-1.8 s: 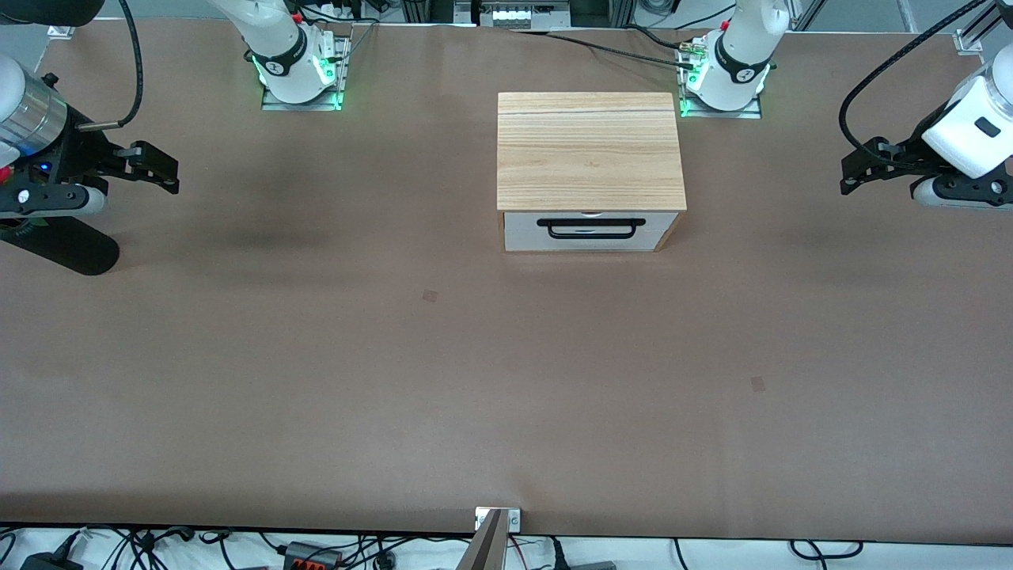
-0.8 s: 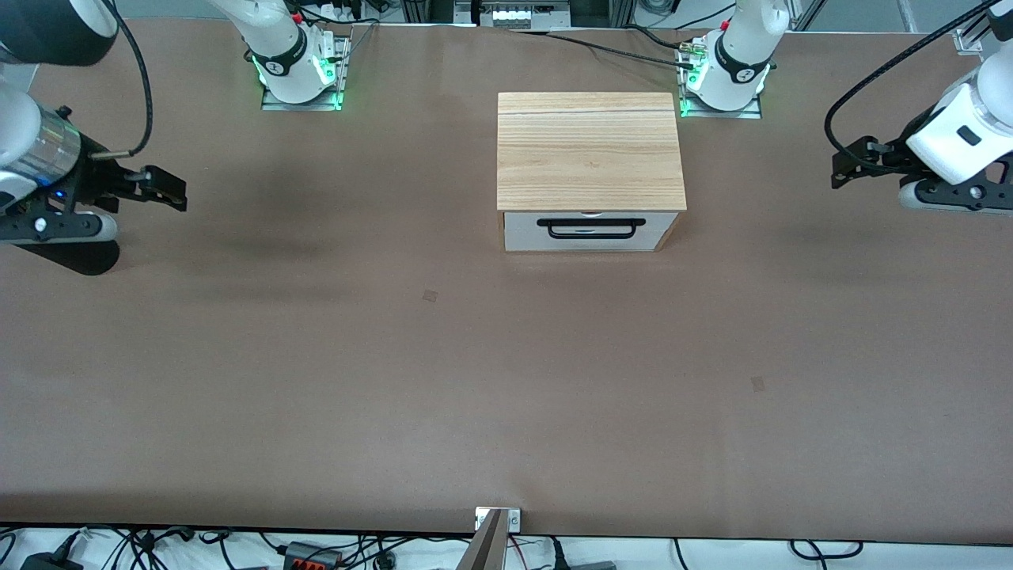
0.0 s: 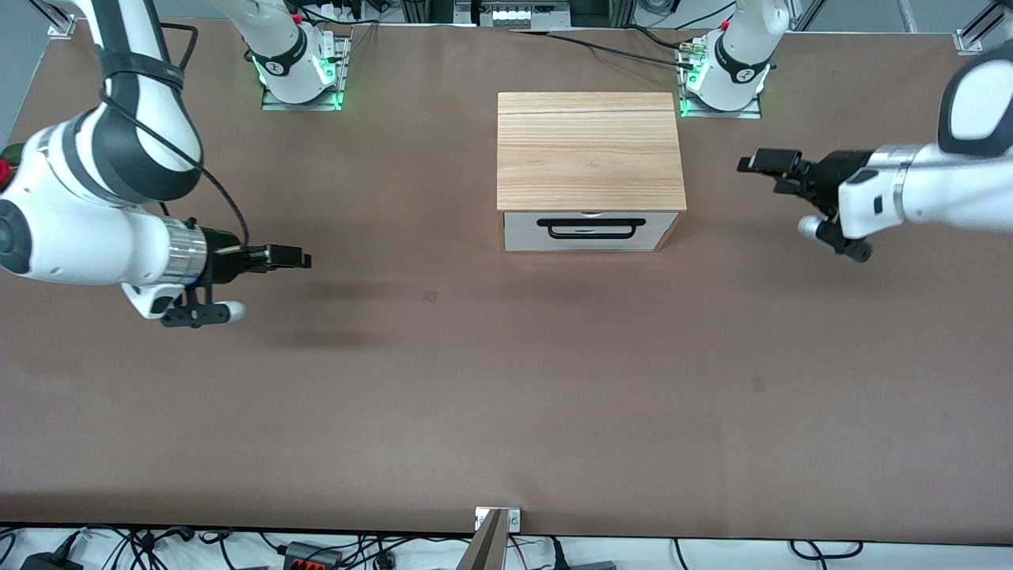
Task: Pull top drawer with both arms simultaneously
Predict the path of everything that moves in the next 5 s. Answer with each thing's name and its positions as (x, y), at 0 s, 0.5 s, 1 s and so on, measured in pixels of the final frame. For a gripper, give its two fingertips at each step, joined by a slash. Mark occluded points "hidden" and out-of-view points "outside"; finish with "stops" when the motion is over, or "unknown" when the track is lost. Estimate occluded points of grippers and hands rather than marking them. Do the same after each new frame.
robot's left gripper: (741, 164)/(774, 184) (694, 226)/(707, 245) (670, 234)/(671, 252) (655, 242)/(648, 260) (629, 234)/(622, 245) (620, 226)/(615, 234) stops
robot's right gripper: (264, 266)/(305, 262) (363, 294)/(393, 290) (408, 299)/(421, 287) (479, 288)/(488, 270) (527, 281)/(538, 258) (544, 270)/(554, 248) (557, 258)/(567, 236) (558, 254)/(566, 234) (562, 250)/(566, 236) (559, 236)/(562, 226) (561, 233)/(563, 227)

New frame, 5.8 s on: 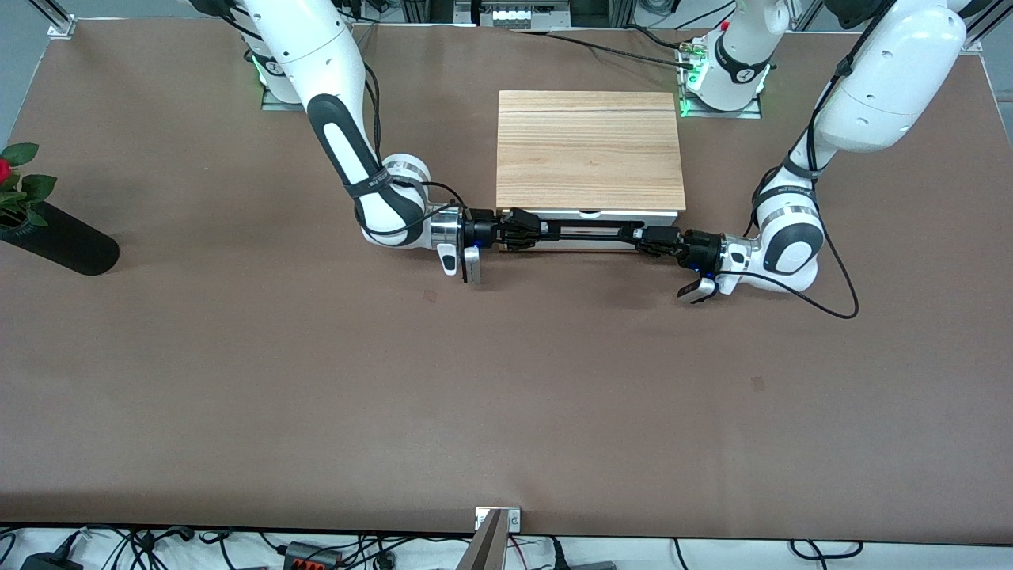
white-fronted wooden drawer with black handle: (587, 168) (587, 181) (587, 194) (587, 205) stops
robot's left gripper: (619, 232)/(617, 235) (618, 246)/(616, 248) (618, 263)/(616, 265) (618, 276)/(616, 278) (631, 292)/(627, 294) (661, 301)/(647, 307) (670, 307)/(662, 308) (703, 298)/(721, 304) (759, 279)/(801, 282) (811, 251)/(871, 252) (830, 214)/(891, 209)
robot's right gripper: (559, 234)/(560, 230) (557, 246)/(558, 242) (556, 262)/(557, 259) (556, 275)/(557, 272) (554, 278)/(555, 274) (544, 285)/(547, 277) (526, 287)/(532, 280) (492, 305)/(506, 308) (436, 323)/(459, 340) (334, 329)/(377, 341) (241, 296)/(290, 315)

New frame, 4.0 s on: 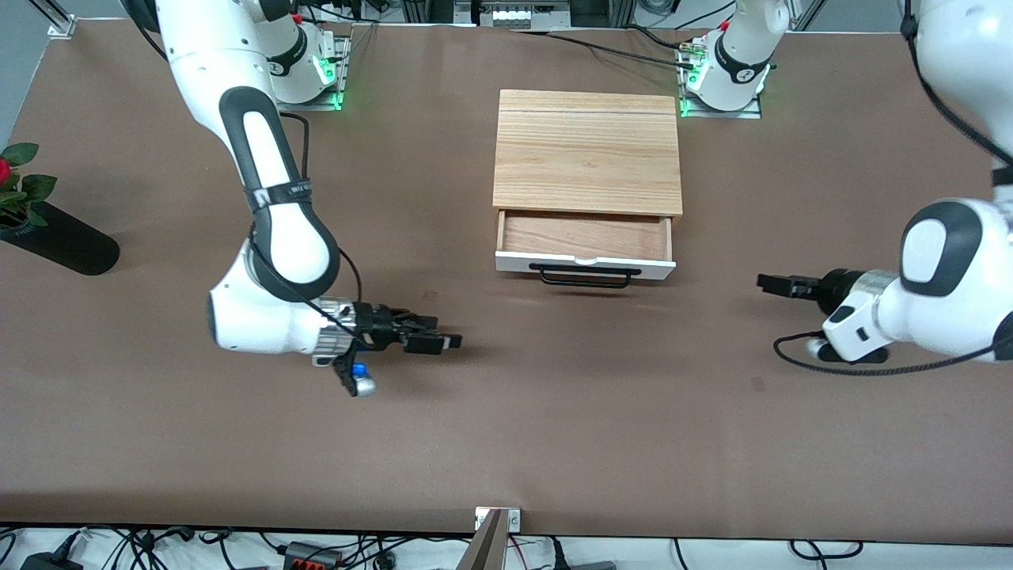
robot's left gripper: (759, 279)/(801, 282) (811, 252)/(871, 252) (830, 214)/(891, 209) (832, 200)/(894, 199) (842, 198)/(906, 197) (840, 199)/(903, 199) (838, 191)/(901, 191) stops
robot's right gripper: (436, 323)/(459, 340) (335, 329)/(378, 341) (241, 296)/(291, 315) (189, 282)/(241, 304) (153, 243)/(205, 268) (144, 243)/(198, 265) (121, 244)/(173, 267) (120, 220)/(174, 239) (98, 198)/(157, 206) (110, 204)/(169, 208) (111, 205)/(170, 209)

